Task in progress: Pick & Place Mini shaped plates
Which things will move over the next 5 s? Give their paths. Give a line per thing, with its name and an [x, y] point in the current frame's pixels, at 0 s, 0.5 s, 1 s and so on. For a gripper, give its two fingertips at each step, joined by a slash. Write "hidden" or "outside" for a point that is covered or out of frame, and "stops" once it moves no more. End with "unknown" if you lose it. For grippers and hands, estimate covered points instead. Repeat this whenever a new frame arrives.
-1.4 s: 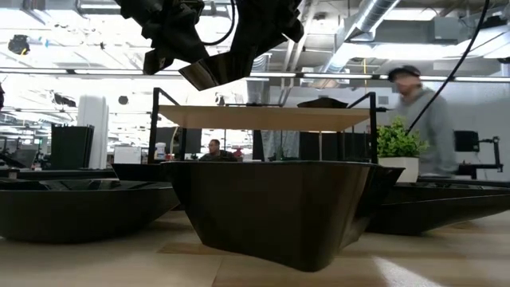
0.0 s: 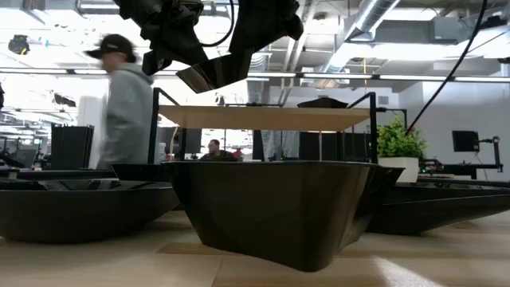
small black square dish: [214, 72] [214, 72] [214, 72] [214, 72] [213, 73] [213, 72] [214, 71] [218, 73] [221, 75] [226, 77] [244, 61]
robot's left gripper: [207, 69]/[207, 68] [207, 69]/[207, 68] [207, 69]/[207, 68] [207, 69]/[207, 68] [207, 69]/[207, 68] [207, 69]/[207, 68] [207, 69]/[207, 69] [207, 69]/[207, 68] [205, 71]/[209, 62] [204, 55]/[207, 44] [197, 27]/[199, 15]
robot's right gripper: [232, 52]/[239, 57] [232, 50]/[239, 55] [232, 58]/[239, 62] [226, 64]/[233, 68] [224, 63]/[232, 67] [226, 63]/[230, 66] [227, 64]/[229, 65] [227, 64]/[228, 64] [227, 64]/[227, 64] [229, 66]/[230, 66] [248, 56]/[249, 56]

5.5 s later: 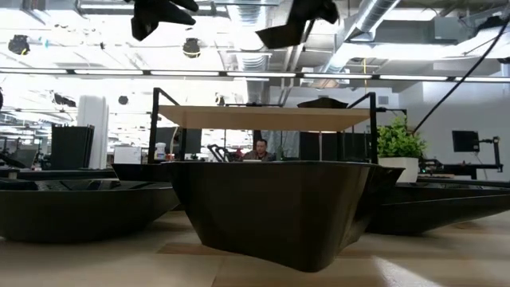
small black square dish: [282, 35] [303, 56] [318, 75] [320, 85] [318, 91] [319, 98] [320, 103] stops
robot's left gripper: [194, 23]/[196, 11] [195, 22]/[198, 12] [196, 20]/[200, 9] [197, 19]/[200, 9] [197, 19]/[201, 8] [197, 18]/[201, 7] [197, 18]/[201, 7] [197, 15]/[200, 4] [204, 41]/[208, 31] [206, 61]/[210, 52] [197, 57]/[199, 47]
robot's right gripper: [286, 31]/[287, 31] [310, 50]/[310, 50] [322, 82]/[322, 82] [323, 88]/[323, 88] [319, 95]/[319, 95] [322, 96]/[322, 97] [322, 96]/[325, 98] [317, 55]/[320, 58] [304, 9]/[305, 13] outside [308, 24]/[306, 32]

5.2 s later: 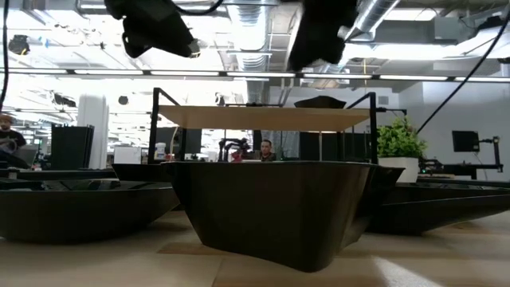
robot's left gripper: [188, 54]/[189, 43] [173, 41]/[172, 28] [172, 38]/[170, 25] [172, 38]/[170, 25] [173, 39]/[171, 26] [173, 39]/[171, 26] [173, 39]/[171, 26] [173, 39]/[171, 26] [168, 41]/[166, 28] [176, 43]/[178, 31] [180, 40]/[183, 28]
robot's right gripper: [288, 70]/[289, 75] [280, 112]/[281, 116] [286, 131]/[282, 132] [284, 145]/[280, 145] [285, 149]/[280, 148] [280, 151]/[275, 149] [281, 151]/[276, 150] [285, 147]/[278, 146] [346, 91]/[336, 93] [322, 97]/[316, 100] [300, 116]/[294, 117]

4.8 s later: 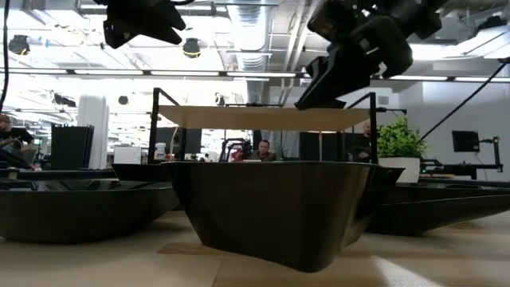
robot's right gripper: [300, 107]/[295, 108] [299, 135]/[292, 135] [287, 158]/[280, 156] [289, 157]/[281, 155] [290, 160]/[283, 157] [290, 159]/[282, 157] [288, 159]/[280, 156] [285, 164]/[278, 161] [281, 158]/[273, 155] [283, 163]/[276, 160] [281, 170]/[274, 167]

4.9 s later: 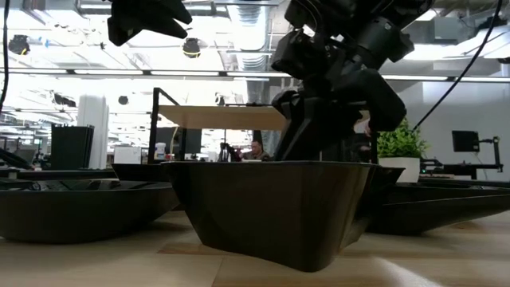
small black square dish: hidden hidden hidden hidden hidden hidden hidden [254, 167] [253, 164] [248, 153] [248, 130]
robot's right gripper: [281, 169]/[274, 166] [282, 174]/[275, 170] [285, 176]/[278, 173] [287, 178]/[280, 175] [289, 179]/[283, 176] [288, 179]/[284, 177] [287, 178]/[284, 176] [277, 162]/[277, 162] [275, 156]/[275, 156] [270, 141]/[270, 141] [265, 112]/[265, 112]

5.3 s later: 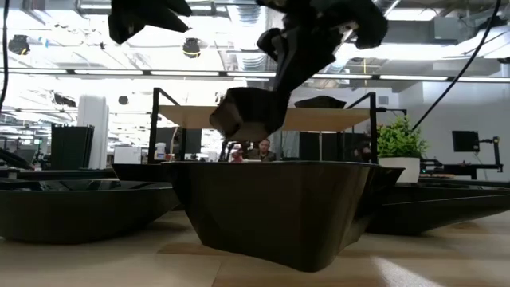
small black square dish: [249, 114] [272, 39] [306, 5] [309, 33] [311, 62] [314, 91] [314, 91] [313, 98] stops
robot's left gripper: [186, 28]/[189, 15] outside outside [189, 4]/outside [192, 7]/outside [192, 7]/outside [192, 7]/outside [192, 7]/outside [192, 7]/outside [194, 10]/outside [166, 37]/[167, 25]
robot's right gripper: [275, 97]/[275, 97] [303, 22]/[303, 22] outside [331, 26]/[331, 26] [326, 65]/[326, 65] [315, 82]/[315, 82] [316, 81]/[316, 81] [316, 83]/[317, 82] [311, 75]/[313, 74] [328, 10]/[330, 11] outside

